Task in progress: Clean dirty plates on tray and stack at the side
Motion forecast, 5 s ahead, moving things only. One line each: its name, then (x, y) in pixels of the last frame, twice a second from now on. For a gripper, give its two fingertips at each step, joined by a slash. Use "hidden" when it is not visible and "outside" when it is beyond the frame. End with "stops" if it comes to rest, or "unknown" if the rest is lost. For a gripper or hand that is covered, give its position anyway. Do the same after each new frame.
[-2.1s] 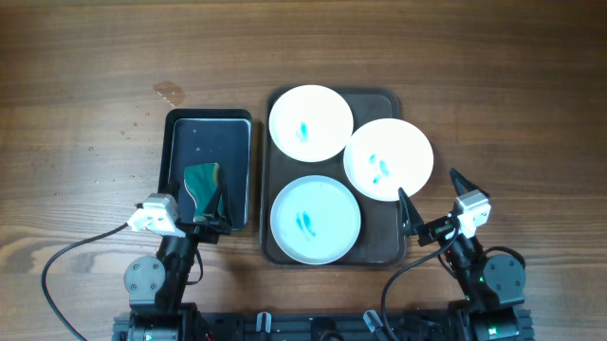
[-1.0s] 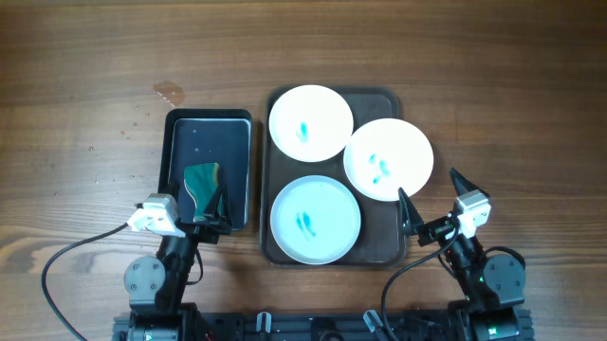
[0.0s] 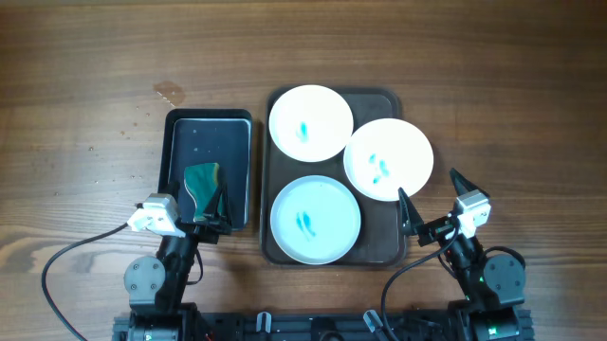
light blue plate: (315, 220) (315, 220) (315, 220) (315, 220) (315, 220) (315, 220) (315, 220) (316, 219) (317, 218) (319, 214) (320, 208)
robot's left gripper: (177, 180)/(220, 182) (177, 180)/(220, 182) (177, 180)/(220, 182) (177, 180)/(221, 182) (177, 180)/(220, 182) (184, 178)/(224, 182) (175, 162)/(216, 151) (188, 178)/(228, 158) (187, 195)/(223, 173) (188, 202)/(221, 184) (214, 195)/(215, 194)
robot's right gripper: (401, 188)/(449, 170) (401, 188)/(449, 170) (401, 188)/(449, 170) (401, 188)/(449, 170) (401, 188)/(449, 170) (398, 191)/(444, 170) (407, 149)/(459, 129) (384, 184)/(410, 184) (352, 227)/(369, 227) (361, 207)/(362, 207) (362, 205)/(362, 205)

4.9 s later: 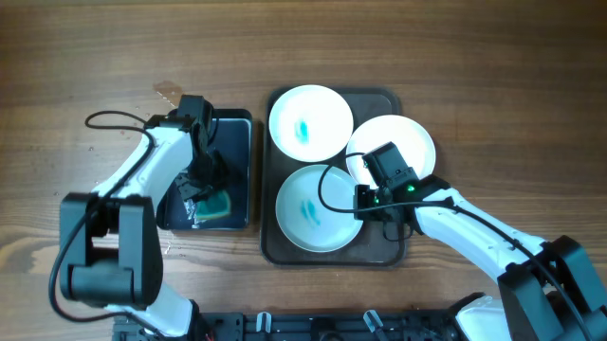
white plate with several blue spots: (391, 155) (391, 155) (392, 154) (394, 153) (397, 151) (399, 149) stops
white plate with one blue smear: (311, 123) (311, 123) (311, 123) (312, 122) (316, 119) (319, 116) stops
green and yellow sponge: (209, 195) (210, 194) (223, 181) (245, 175) (281, 180) (317, 185) (340, 189) (330, 184) (312, 185) (294, 187) (249, 179)
robot's left gripper: (208, 195)/(220, 189) (198, 197)/(223, 184) (212, 204)/(212, 204) (272, 172)/(273, 172) (329, 207)/(330, 207) (295, 203)/(295, 203) (357, 201)/(357, 201) (309, 187)/(309, 187) (331, 179)/(331, 179) (284, 202)/(285, 202) (211, 172)/(211, 172)

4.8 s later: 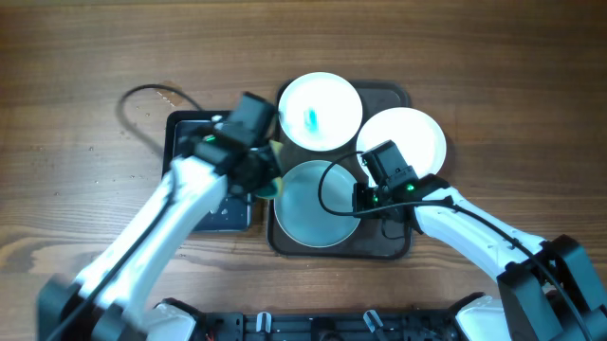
light blue plate: (317, 204) (317, 208) (316, 201) (314, 202) (300, 163) (244, 135) (230, 129) (229, 128) (229, 126) (310, 139) (412, 155)
green and yellow sponge: (266, 171) (225, 190) (208, 196) stops
robot's left gripper: (262, 176)/(262, 176) (197, 190)/(200, 188) (177, 187)/(203, 168) (175, 190)/(205, 170) (136, 204)/(173, 166) (118, 215)/(148, 171) stops
robot's right gripper: (361, 202)/(361, 202) (354, 199)/(354, 199) (360, 186)/(360, 186) (353, 197)/(354, 197) (352, 151)/(352, 151) (279, 113)/(279, 113) (258, 119)/(259, 119) (256, 120)/(257, 120) (257, 118)/(257, 118) (390, 71)/(390, 71) (542, 182)/(542, 182)

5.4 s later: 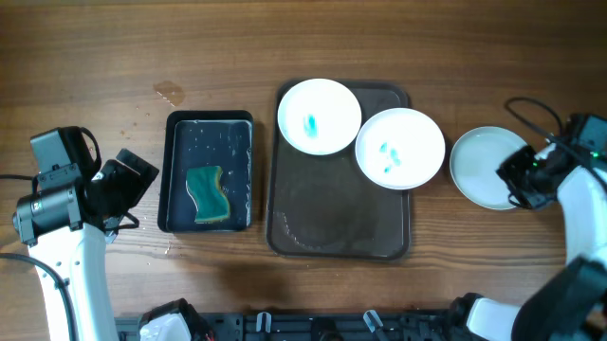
white plate with several blue spots: (400, 149) (379, 169) (358, 190) (347, 199) (342, 202) (342, 202) (342, 202) (340, 198) (335, 193) stops
green and yellow sponge: (208, 195) (208, 195) (208, 195) (208, 197) (210, 199) (210, 202) (225, 189) (281, 175) (338, 188) (345, 190) (352, 193)
robot's left gripper: (118, 214)/(148, 171) (118, 214)/(148, 171) (118, 214)/(148, 171) (162, 200)/(195, 170) (209, 206)/(216, 202) (198, 193)/(217, 183) (212, 198)/(212, 198) (284, 159)/(284, 159) (334, 186)/(335, 186) (312, 178)/(312, 178) (357, 191)/(357, 191)
robot's right gripper: (498, 171)/(508, 184) (432, 142)/(450, 146) (438, 164)/(438, 164) (377, 199)/(391, 202) (380, 184)/(395, 185) (383, 192)/(398, 193) (383, 188)/(392, 189) (377, 191)/(377, 191) stops

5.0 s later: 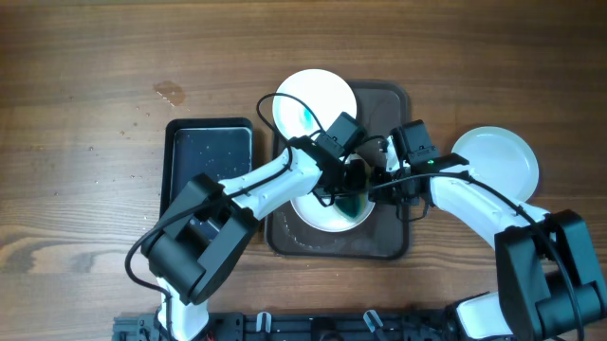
white plate with several blue spots: (332, 190) (331, 191) (331, 189) (298, 174) (265, 159) (238, 149) (220, 143) (222, 140) (248, 119) (415, 90) (488, 150)
green and yellow sponge: (352, 193) (285, 185) (210, 170) (204, 183) (198, 196) (195, 201) stops
robot's left gripper: (357, 191)/(357, 191) (296, 185)/(296, 185) (203, 162)/(203, 162) (179, 197)/(204, 180) (132, 179)/(168, 143) (123, 184)/(159, 145) stops
robot's right gripper: (373, 193)/(373, 193) (373, 193)/(373, 193) (372, 192)/(372, 192) (383, 203)/(383, 203) (334, 155)/(335, 155) (268, 125)/(269, 125) (245, 134)/(245, 134) (246, 132)/(247, 132) (282, 112)/(283, 112) (477, 84)/(478, 84) (523, 192)/(531, 205)

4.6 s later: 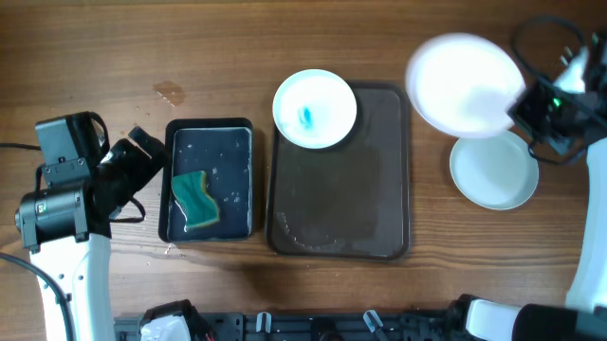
white plate with several blue spots: (465, 85) (494, 166) stops
white plate with one blue smear: (315, 109) (315, 109) (327, 109) (338, 110) (344, 136) (341, 175) stops
green and yellow sponge: (195, 201) (195, 201) (195, 201) (195, 201) (195, 201) (195, 201) (196, 202) (196, 202) (198, 204) (206, 187) (220, 183)
robot's left gripper: (123, 184)/(159, 146) (123, 184)/(159, 146) (123, 184)/(159, 146) (123, 184)/(159, 146) (123, 184)/(160, 145) (146, 182)/(183, 149) (204, 208)/(208, 206) (190, 197)/(211, 185) (195, 201)/(197, 199) (199, 175)/(199, 175) (224, 153)/(224, 153)
robot's right gripper: (513, 116)/(514, 117) (521, 192)/(530, 208) (372, 117)/(395, 116) (355, 110)/(355, 110) (409, 136)/(410, 136) (378, 189)/(391, 194) (383, 174)/(398, 175) (384, 174)/(399, 176) (384, 175)/(399, 176) (389, 166)/(408, 169) (374, 173)/(386, 175)

